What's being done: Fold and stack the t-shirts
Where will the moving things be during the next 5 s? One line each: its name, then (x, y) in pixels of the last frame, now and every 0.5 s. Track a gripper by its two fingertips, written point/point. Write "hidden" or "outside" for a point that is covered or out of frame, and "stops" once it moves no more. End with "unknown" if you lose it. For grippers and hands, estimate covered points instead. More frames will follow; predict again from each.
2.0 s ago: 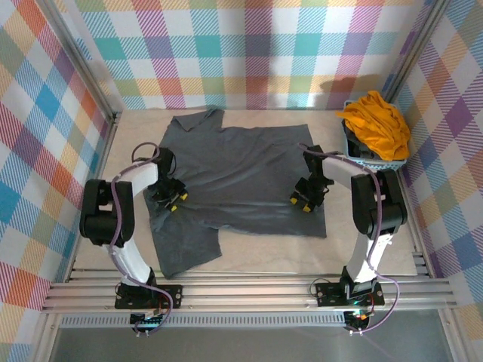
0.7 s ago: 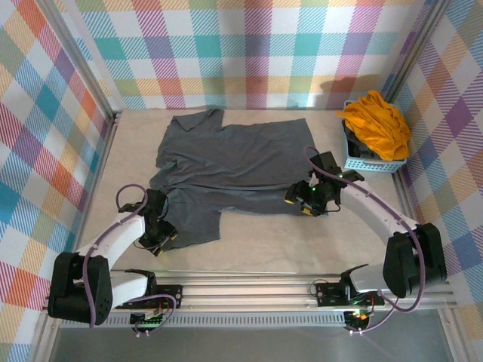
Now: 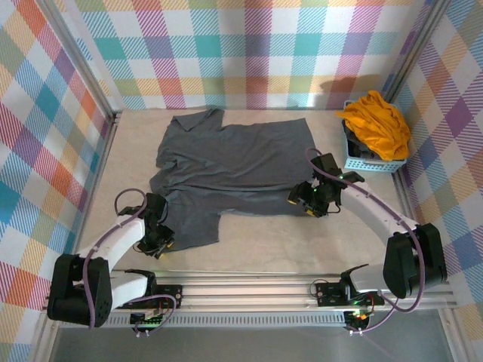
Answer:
dark gray t-shirt: (228, 176) (230, 176) (231, 177) (232, 179) (232, 183) (232, 187) (233, 187) (235, 182) (236, 174) (236, 170) (236, 168)
robot's left gripper: (162, 254)/(168, 247) (169, 242)/(169, 242) (173, 235)/(173, 235) (171, 231)/(171, 230) (162, 238)/(162, 237) (164, 243)/(164, 243) (171, 235)/(171, 235) (171, 201)/(171, 201) (167, 170)/(167, 170) (165, 158)/(165, 158) (162, 153)/(162, 153)
robot's right gripper: (292, 201)/(305, 209) (318, 213)/(327, 223) (322, 220)/(326, 225) (326, 217)/(326, 218) (329, 224)/(329, 224) (331, 231)/(331, 231) (332, 231)/(332, 231) (332, 226)/(332, 226) (327, 205)/(327, 205) (325, 192)/(325, 192) (325, 188)/(325, 188)

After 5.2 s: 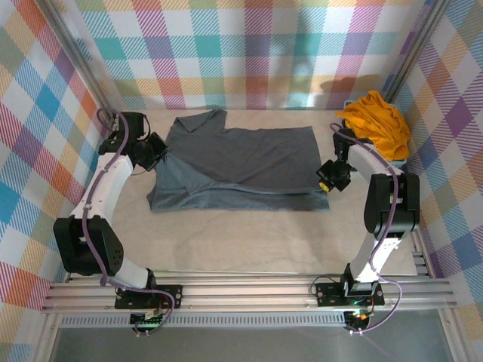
dark gray t-shirt: (236, 168) (236, 167) (236, 167) (236, 167) (236, 167) (236, 167) (236, 167) (236, 172) (234, 193) stops
robot's left gripper: (163, 152)/(163, 152) (167, 151)/(167, 151) (170, 148)/(171, 148) (174, 141)/(174, 141) (158, 158)/(173, 144) (154, 213)/(161, 200) (154, 205)/(160, 194) (154, 201)/(154, 201) (151, 236)/(152, 236) (138, 236)/(144, 218) (187, 228)/(192, 216)
robot's right gripper: (324, 187)/(325, 187) (323, 185)/(323, 185) (323, 186)/(323, 186) (323, 185)/(323, 185) (319, 174)/(331, 185) (317, 197)/(328, 208) (318, 202)/(326, 211) (325, 208)/(325, 208) (332, 229)/(332, 229) (330, 215)/(339, 227) (269, 197)/(280, 202)

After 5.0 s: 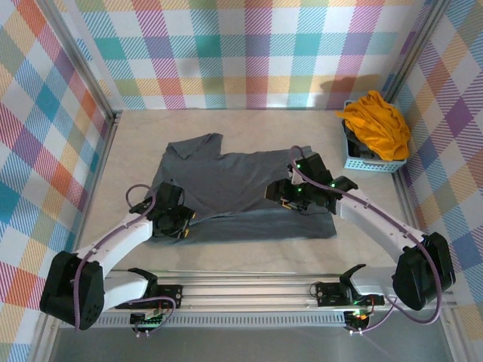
robot's left gripper: (187, 229)/(192, 217) (190, 223)/(190, 222) (199, 198)/(199, 198) (216, 186)/(216, 186) (211, 192)/(225, 187) (188, 204)/(193, 200) (182, 221)/(185, 218) (173, 173)/(180, 163) (176, 166)/(181, 158) (178, 160)/(182, 152) (181, 162)/(184, 155)
robot's right gripper: (267, 196)/(279, 201) (267, 194)/(278, 199) (267, 194)/(278, 199) (268, 194)/(279, 199) (268, 196)/(280, 201) (286, 211)/(292, 215) (289, 222)/(295, 226) (283, 182)/(296, 190) (276, 144)/(287, 152) stops

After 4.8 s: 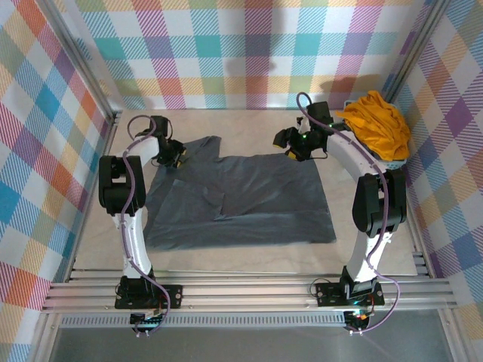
dark gray t-shirt: (233, 200) (233, 200) (233, 200) (233, 200) (233, 200) (233, 199) (233, 198) (235, 200) (236, 208) (238, 215) (238, 216)
robot's left gripper: (180, 162)/(183, 155) (184, 159)/(185, 158) (180, 151)/(180, 151) (178, 149)/(178, 149) (178, 148)/(178, 148) (178, 143)/(178, 143) (175, 134)/(175, 134) (157, 138)/(157, 138) (149, 173)/(149, 173) (148, 210)/(149, 210) (142, 212)/(142, 212)
robot's right gripper: (274, 145)/(285, 153) (275, 145)/(285, 153) (289, 143)/(298, 150) (302, 146)/(313, 152) (305, 146)/(313, 151) (306, 150)/(310, 152) (308, 149)/(308, 149) (314, 150)/(314, 150) (321, 169)/(321, 169) (325, 191)/(325, 191) (327, 192)/(327, 192)

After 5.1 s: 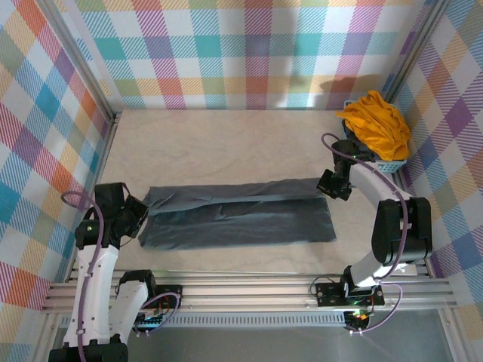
dark gray t-shirt: (238, 216) (238, 216) (238, 216) (238, 216) (238, 216) (238, 215) (238, 215) (238, 215) (239, 214) (237, 200) (236, 192)
robot's left gripper: (142, 212)/(142, 212) (145, 218)/(145, 218) (153, 224)/(154, 224) (156, 221)/(156, 221) (155, 222)/(155, 222) (151, 219)/(151, 219) (150, 232)/(152, 228) (158, 208)/(162, 201) (164, 200)/(166, 196) (163, 175)/(165, 171) (172, 155)/(181, 148)
robot's right gripper: (327, 193)/(327, 193) (328, 199)/(329, 199) (325, 196)/(333, 201) (317, 185)/(324, 189) (309, 189)/(316, 193) (309, 194)/(316, 198) (309, 193)/(317, 197) (298, 189)/(305, 192) (303, 192)/(309, 195) (300, 177)/(305, 180) (288, 153)/(302, 158)

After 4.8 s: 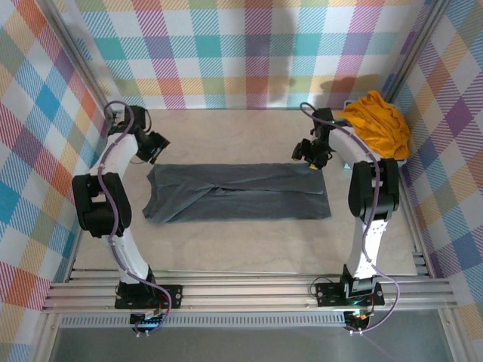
robot's left gripper: (159, 157)/(167, 148) (183, 172)/(191, 168) (189, 180)/(196, 178) (189, 178)/(189, 178) (196, 193)/(196, 192) (202, 215)/(210, 210) (157, 202)/(164, 195) (156, 202)/(162, 196) (158, 202)/(162, 198) (159, 199)/(159, 198) (156, 179)/(156, 179)
robot's right gripper: (296, 160)/(308, 165) (279, 162)/(292, 167) (278, 161)/(292, 166) (278, 161)/(292, 166) (279, 163)/(293, 168) (278, 163)/(292, 168) (273, 165)/(286, 170) (270, 169)/(282, 174) stops

